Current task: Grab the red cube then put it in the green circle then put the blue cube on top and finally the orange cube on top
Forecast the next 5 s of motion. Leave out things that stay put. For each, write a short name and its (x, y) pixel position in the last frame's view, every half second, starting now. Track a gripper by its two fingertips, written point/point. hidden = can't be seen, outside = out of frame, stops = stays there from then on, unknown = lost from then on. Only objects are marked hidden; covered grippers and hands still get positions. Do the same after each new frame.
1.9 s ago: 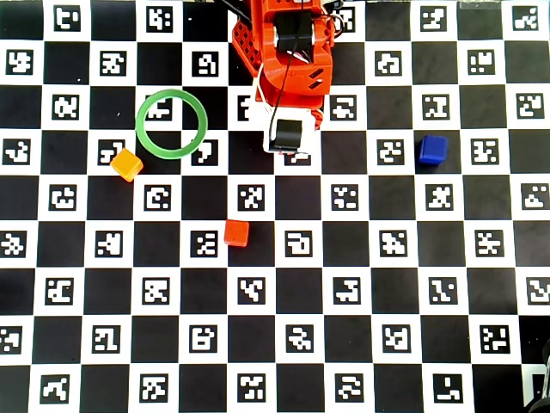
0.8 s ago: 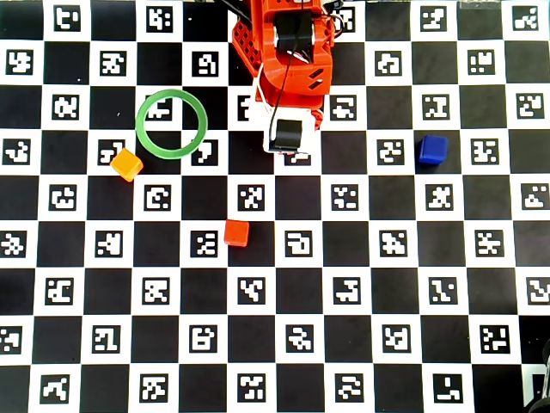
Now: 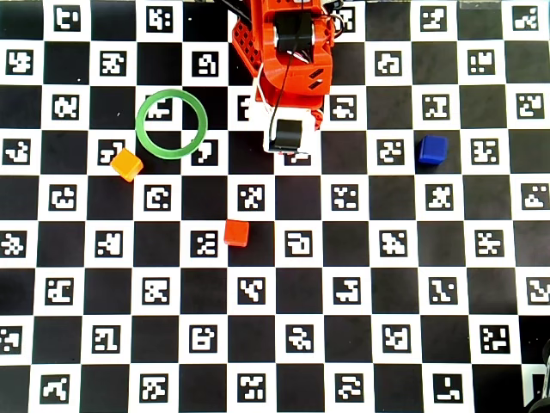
red robot gripper: (296, 129)/(287, 128) (296, 129)/(287, 128) (297, 129)/(289, 128) (305, 130)/(296, 127) (290, 157)/(286, 140) (257, 202)/(262, 163) (225, 247)/(238, 187) (227, 263)/(238, 201) (235, 272)/(241, 213) (232, 277)/(238, 220) (232, 272)/(237, 221)

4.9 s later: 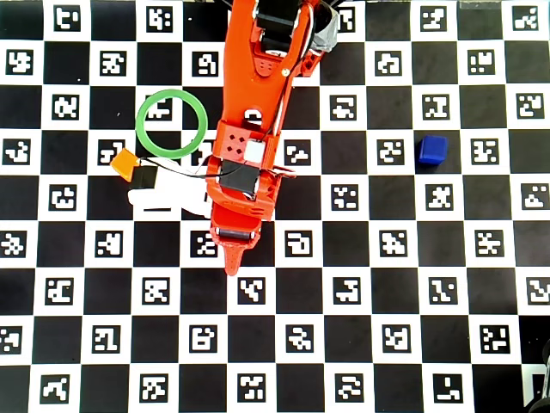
red cube: hidden hidden hidden hidden hidden hidden hidden (163, 127) (172, 119) stops
red robot gripper: (231, 275)/(237, 221) (234, 260)/(237, 221) (235, 251)/(237, 222) (235, 251)/(238, 222) (238, 238)/(241, 210) (223, 220)/(230, 191) (192, 182)/(197, 153) (162, 144)/(164, 115) (172, 136)/(173, 107) stops

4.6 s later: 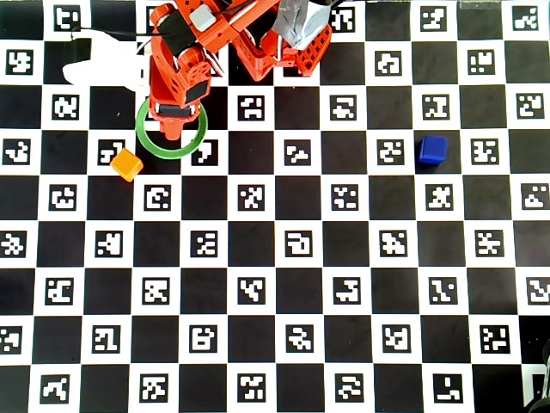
red robot gripper: (172, 137)/(173, 108) (173, 138)/(173, 108) (174, 138)/(174, 109) (174, 139)/(174, 109) (177, 155)/(176, 107) (174, 164)/(175, 107) (177, 165)/(179, 105) (202, 193)/(218, 123) (275, 215)/(287, 141) (343, 208)/(349, 137) (407, 194)/(408, 128)

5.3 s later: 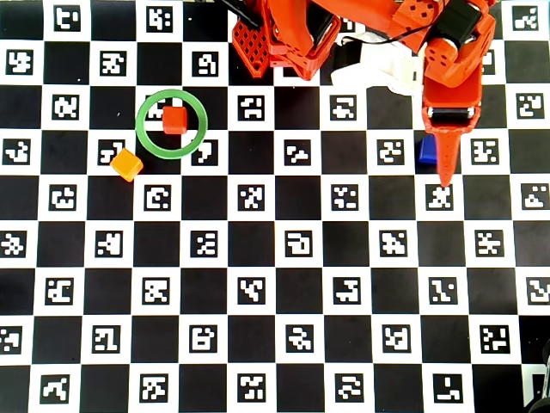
red robot gripper: (445, 186)/(443, 122) (439, 189)/(443, 128) (433, 193)/(443, 134) (438, 200)/(446, 141) (429, 199)/(440, 144) (427, 189)/(437, 144) (430, 180)/(436, 145) (416, 183)/(421, 153) (393, 192)/(397, 161) (349, 204)/(354, 174) (230, 219)/(234, 189)

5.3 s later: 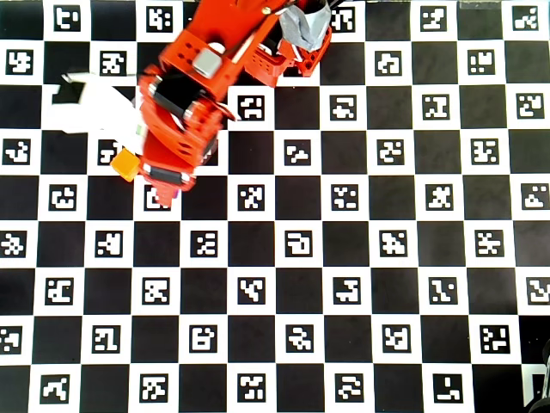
blue cube: (168, 183) (134, 126) (174, 102) (174, 112) stops
red robot gripper: (163, 202)/(171, 172) (128, 143)/(137, 114) (169, 121)/(172, 92) (171, 131)/(173, 101) (172, 135)/(174, 105) (172, 134)/(174, 104) (172, 140)/(174, 103) (168, 152)/(172, 102) (162, 154)/(168, 102) (156, 157)/(163, 102) (142, 165)/(156, 112)

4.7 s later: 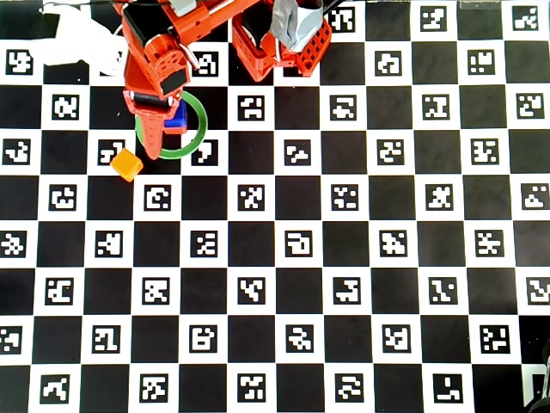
orange cube: (126, 164) (126, 164) (126, 164) (126, 164) (126, 164) (126, 164) (125, 166) (126, 166) (126, 165) (126, 162) (131, 151)
red robot gripper: (153, 158)/(162, 102) (135, 170)/(152, 118) (117, 182)/(143, 135) (105, 190)/(137, 148) (101, 193)/(136, 153) (94, 195)/(132, 154) (94, 197)/(132, 155) (102, 192)/(134, 156) (112, 180)/(134, 155) (112, 178)/(134, 153) (117, 168)/(137, 142)

